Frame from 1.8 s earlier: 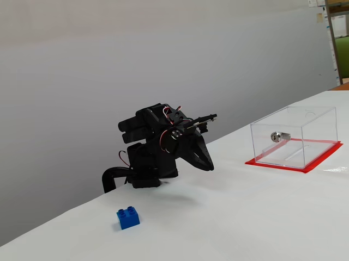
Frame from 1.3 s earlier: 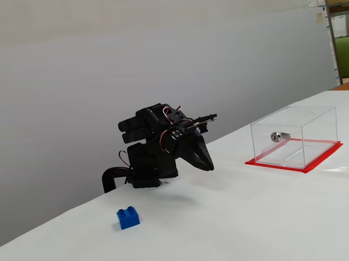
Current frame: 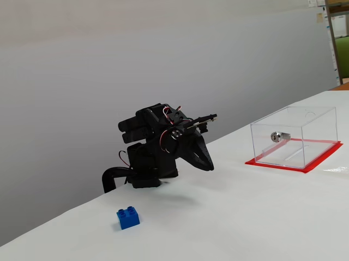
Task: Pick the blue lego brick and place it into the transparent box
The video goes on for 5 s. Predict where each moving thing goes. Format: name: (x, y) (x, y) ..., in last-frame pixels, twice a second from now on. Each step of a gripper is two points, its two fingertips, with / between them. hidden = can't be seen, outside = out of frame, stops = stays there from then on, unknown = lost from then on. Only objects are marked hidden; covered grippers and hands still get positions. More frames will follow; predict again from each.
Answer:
black robot gripper: (209, 170)/(213, 169) (209, 170)/(213, 169) (209, 170)/(213, 169) (209, 170)/(213, 169) (209, 170)/(213, 169) (210, 168)/(214, 168) (219, 165)/(223, 164) (222, 173)/(226, 172) (222, 179)/(227, 179) (217, 177)/(221, 176) (208, 177)/(211, 176)

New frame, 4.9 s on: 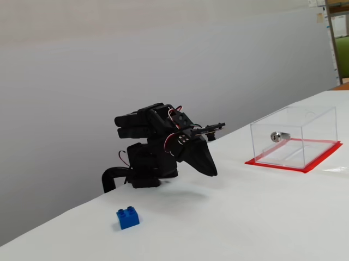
black robot gripper: (213, 176)/(216, 175) (187, 180)/(191, 179) (162, 185)/(165, 184) (140, 189)/(144, 189) (134, 189)/(138, 189) (127, 188)/(133, 189) (120, 192)/(133, 191) (114, 195)/(137, 194) (108, 198)/(142, 196) (109, 204)/(144, 201) (109, 208)/(142, 205)

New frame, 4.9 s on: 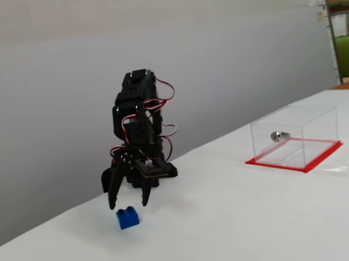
blue lego brick: (128, 218) (128, 218) (128, 218) (128, 218) (128, 218) (128, 218) (129, 217) (133, 213) (136, 197) (147, 170) (182, 147)
black robot gripper: (112, 209)/(145, 206) (100, 206)/(133, 205) (103, 210)/(136, 207) (107, 214)/(140, 211) (110, 218)/(143, 214) (111, 223)/(141, 219) (116, 222)/(142, 218) (121, 221)/(142, 217) (123, 207)/(145, 204) (133, 180)/(158, 177) (175, 154)/(194, 150)

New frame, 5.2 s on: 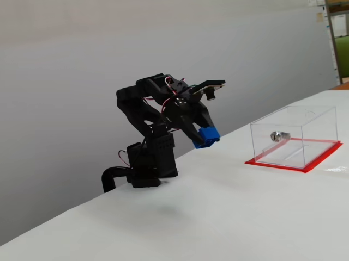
blue lego brick: (206, 138) (222, 122) (239, 106) (256, 90) (268, 95) (277, 98) (285, 106) (304, 144) (310, 142) stops
black robot gripper: (202, 144)/(218, 139) (223, 126)/(232, 123) (244, 109)/(246, 106) (265, 91)/(261, 89) (277, 96)/(271, 96) (287, 100)/(280, 100) (292, 97)/(282, 99) (296, 94)/(282, 99) (293, 96)/(282, 99) (286, 98)/(282, 98) (276, 95)/(275, 95)

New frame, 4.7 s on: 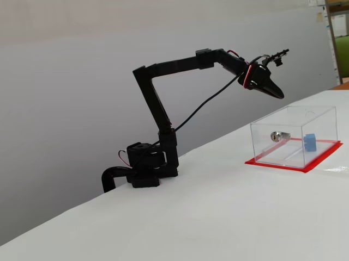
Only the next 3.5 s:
black robot gripper: (283, 97)/(281, 98) (272, 93)/(270, 94) (249, 89)/(250, 89) (228, 109)/(230, 108) (223, 140)/(226, 139) (217, 149)/(221, 148) (211, 159)/(215, 158) (209, 168)/(213, 168)

